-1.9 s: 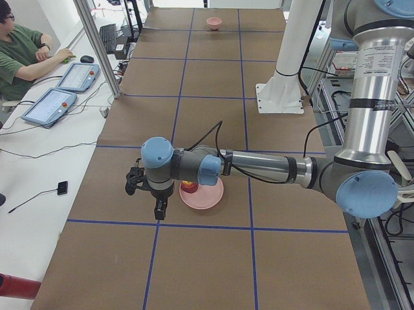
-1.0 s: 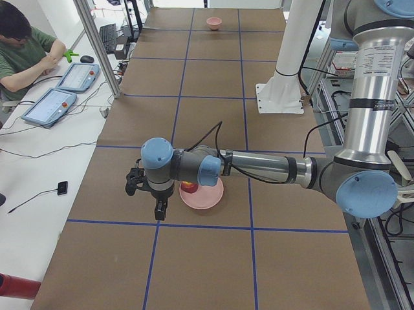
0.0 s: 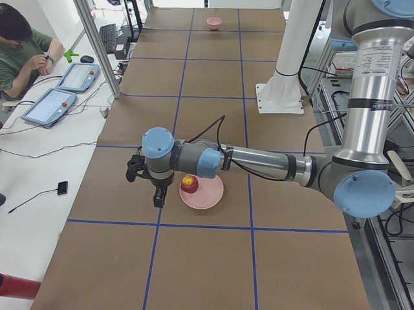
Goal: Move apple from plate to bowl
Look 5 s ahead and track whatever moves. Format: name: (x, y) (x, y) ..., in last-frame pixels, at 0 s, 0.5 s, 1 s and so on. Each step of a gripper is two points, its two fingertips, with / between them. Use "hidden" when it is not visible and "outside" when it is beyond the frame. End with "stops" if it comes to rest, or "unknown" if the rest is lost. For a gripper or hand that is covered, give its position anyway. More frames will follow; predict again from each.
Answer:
small pink bowl: (214, 23) (214, 23) (214, 23) (214, 23) (214, 23) (214, 23) (213, 23) (208, 22) (200, 24) (189, 33) (184, 47)
robot's right gripper: (208, 8)/(207, 1) (212, 13)/(211, 7) (214, 16)/(213, 11) (215, 18)/(214, 13) (216, 19)/(215, 15) (214, 22)/(214, 18) (215, 24)/(214, 20) (213, 24)/(213, 24) (200, 20)/(200, 20) (187, 29)/(187, 29) (187, 47)/(187, 47)

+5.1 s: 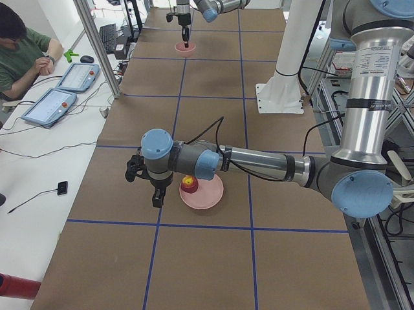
small pink bowl: (185, 49) (191, 69) (191, 78) (191, 85) (190, 92) stops
robot's left gripper: (160, 204)/(167, 182) (161, 207)/(167, 185) (161, 207)/(167, 185) (161, 207)/(167, 185) (161, 207)/(167, 185) (161, 189)/(165, 168) (176, 178)/(179, 160) (184, 192)/(187, 176) (186, 192)/(189, 176) (191, 185)/(194, 168) (189, 189)/(191, 173)
robot's right gripper: (188, 50)/(188, 50) (194, 70)/(194, 70) (191, 83)/(191, 82) (192, 87)/(192, 86) (191, 88)/(191, 86) (184, 79)/(184, 74) (175, 56)/(177, 52) (177, 51)/(178, 46) stops

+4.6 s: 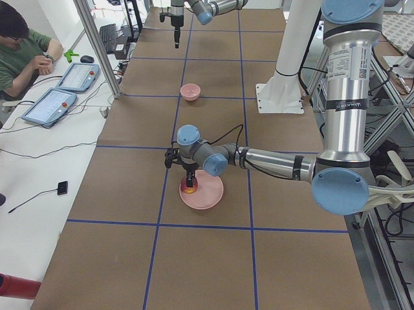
red and yellow apple: (189, 185) (189, 184) (189, 183) (188, 182) (187, 172) (181, 145) (175, 109) (180, 94) (185, 85) (187, 85) (190, 86)
robot's left gripper: (191, 186)/(194, 169) (188, 190)/(191, 174) (188, 191)/(190, 175) (188, 189)/(190, 177) (188, 182)/(190, 169) (180, 153)/(181, 141) (176, 110)/(175, 100) (183, 90)/(181, 81) (187, 90)/(185, 80) (191, 92)/(189, 82) (193, 90)/(190, 78)
robot's right gripper: (178, 50)/(178, 45) (178, 51)/(179, 46) (179, 51)/(179, 46) (179, 52)/(180, 47) (179, 52)/(180, 47) (179, 48)/(179, 43) (179, 41)/(178, 36) (179, 39)/(179, 34) stops

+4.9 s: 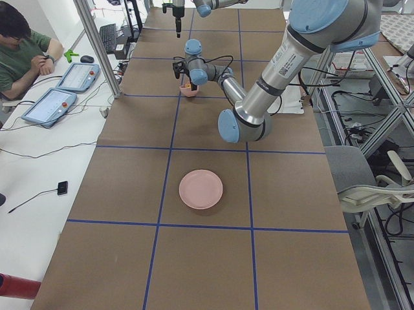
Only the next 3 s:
robot's left gripper: (193, 91)/(190, 78) (188, 91)/(186, 78) (177, 107)/(180, 95) (163, 144)/(170, 131) (170, 199)/(175, 179) (171, 227)/(176, 204) (171, 230)/(176, 207)
robot's right gripper: (179, 39)/(178, 33) (177, 31)/(176, 26) (180, 21)/(179, 15) (187, 14)/(187, 7) (194, 8)/(195, 3) (196, 6)/(197, 1) (197, 3)/outside

